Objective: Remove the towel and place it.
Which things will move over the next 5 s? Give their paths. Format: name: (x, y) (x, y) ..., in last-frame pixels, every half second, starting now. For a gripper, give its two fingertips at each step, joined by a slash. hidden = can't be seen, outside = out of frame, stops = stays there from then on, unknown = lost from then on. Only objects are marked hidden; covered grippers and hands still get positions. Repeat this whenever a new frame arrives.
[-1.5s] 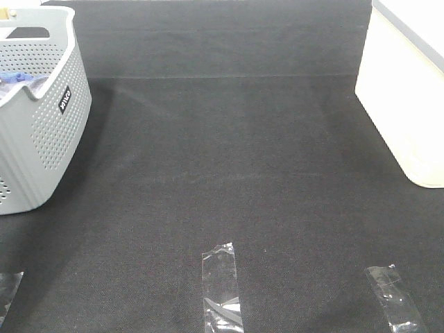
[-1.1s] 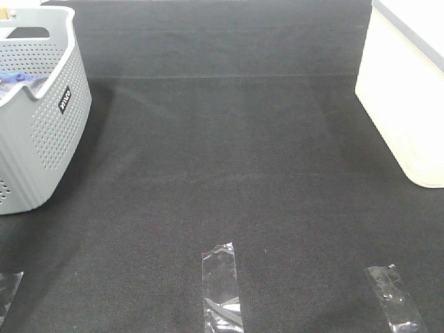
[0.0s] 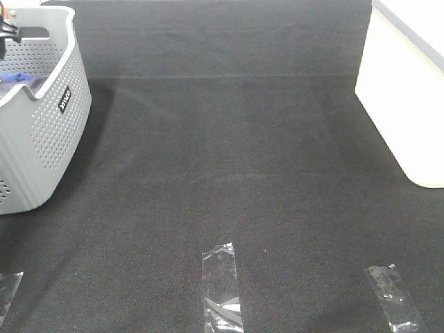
grey-purple towel: (10, 93) (10, 93) (10, 93) (10, 93) (10, 91) (11, 81) (13, 69) (31, 48) (61, 43) (98, 51) (134, 68)
left gripper: (0, 60)/(2, 59) (0, 70)/(1, 69) (0, 80)/(4, 79) outside outside outside outside outside outside outside outside

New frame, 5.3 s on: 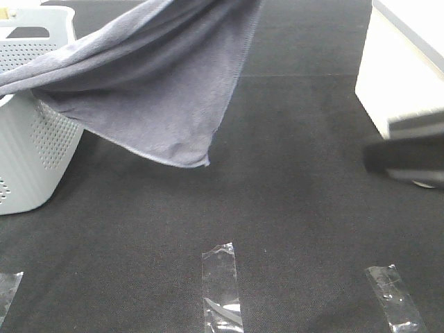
grey-purple towel: (150, 75) (170, 72) (176, 71) (178, 69) (178, 68) (178, 69) (182, 76) (188, 74) (197, 56) (208, 56) (219, 68)
right gripper: (365, 147)/(366, 169) (336, 87)/(333, 109) (293, 115)/(292, 135) (257, 136)/(263, 154) (232, 135)/(238, 151) (219, 137)/(223, 152) (221, 135)/(222, 148) (223, 116)/(224, 126) (300, 47)/(302, 54) outside outside

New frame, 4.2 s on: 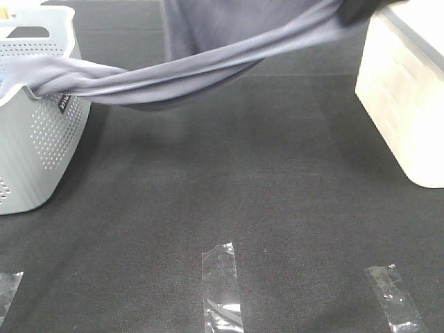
grey-purple towel: (201, 49) (212, 61) (223, 73) (231, 76) (231, 63) (231, 49) (234, 46) (238, 52) (241, 77) (243, 102) (246, 155)
left gripper: outside outside outside outside outside outside outside outside outside (111, 72)/(119, 74) (98, 185)/(106, 186)
right gripper: (339, 15)/(341, 21) outside outside outside outside outside outside outside outside (339, 72)/(344, 75) outside

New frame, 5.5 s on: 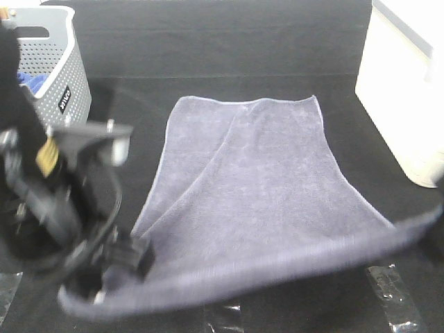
grey-purple towel: (250, 207) (254, 231) (255, 238) stops
left gripper: (85, 298)/(93, 298) outside outside outside outside (117, 171)/(132, 171) (80, 108)/(126, 112) (116, 91)/(158, 92) (142, 112)/(177, 112) (143, 125)/(175, 125) (147, 133)/(169, 132)
right gripper: outside outside outside outside outside (419, 218)/(429, 226) (386, 142)/(425, 145) (351, 120)/(390, 122) (343, 128)/(379, 129) stops

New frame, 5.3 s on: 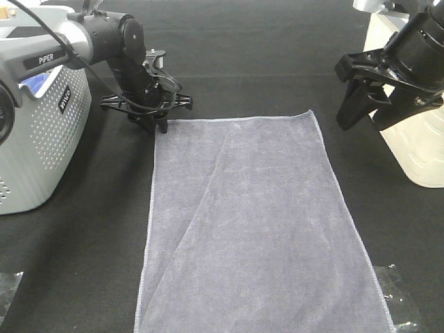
grey-purple towel: (254, 240) (254, 240) (250, 234) (248, 233) (248, 232) (248, 232) (248, 230) (249, 219) (249, 204) (248, 198) (248, 203)
left gripper: (153, 133)/(164, 133) (159, 129)/(163, 129) (150, 112)/(155, 113) (148, 108)/(152, 108) (148, 107)/(152, 107) (148, 107)/(153, 108) (147, 106)/(151, 107) (143, 92)/(147, 92) (145, 63)/(149, 65) (152, 56)/(156, 58) (159, 73)/(163, 74)
right gripper: (342, 129)/(378, 130) (341, 126)/(377, 127) (307, 90)/(340, 91) (287, 97)/(317, 95) (284, 118)/(309, 113) (289, 133)/(305, 129) (296, 128)/(301, 128) (302, 92)/(307, 92) (305, 57)/(309, 57) (301, 48)/(306, 49) (293, 63)/(297, 65)

